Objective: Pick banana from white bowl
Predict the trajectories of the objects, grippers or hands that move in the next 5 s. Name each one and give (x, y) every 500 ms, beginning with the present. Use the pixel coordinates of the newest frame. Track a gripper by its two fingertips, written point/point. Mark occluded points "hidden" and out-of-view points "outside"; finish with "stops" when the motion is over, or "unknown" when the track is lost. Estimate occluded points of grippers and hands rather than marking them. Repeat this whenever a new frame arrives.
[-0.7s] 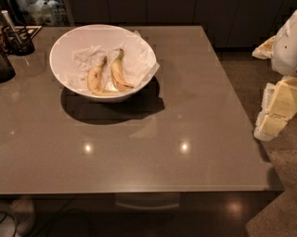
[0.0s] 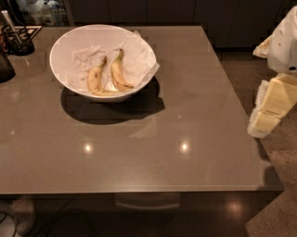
robot gripper: (254, 135)/(255, 54) (232, 111)/(252, 38) (217, 100)/(246, 29) (202, 92)/(234, 23) (180, 81)/(214, 17) (157, 72)/(197, 13) (136, 72)/(187, 17) (125, 70)/(177, 19) (109, 66)/(159, 21) (98, 63)/(142, 25) (101, 63)/(138, 37)

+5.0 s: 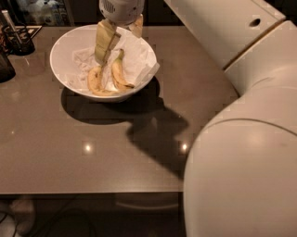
robot gripper: (101, 63)/(138, 37) (107, 67)/(137, 47) (108, 70)/(133, 56) (110, 74)/(130, 62) (111, 79)/(129, 69) (111, 85)/(129, 76) (111, 88)/(128, 80) (113, 88)/(126, 81) (114, 87)/(124, 80) (114, 83)/(123, 76) (114, 78)/(123, 70)

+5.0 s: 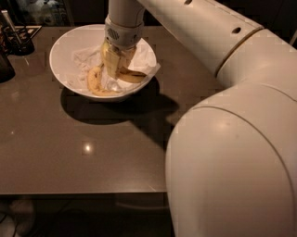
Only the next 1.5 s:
yellow banana with green stem: (119, 68) (124, 71) (129, 73) (132, 75)
robot gripper: (114, 78)/(123, 70) (119, 82)/(129, 73) (124, 87)/(134, 77) (128, 90)/(138, 79)

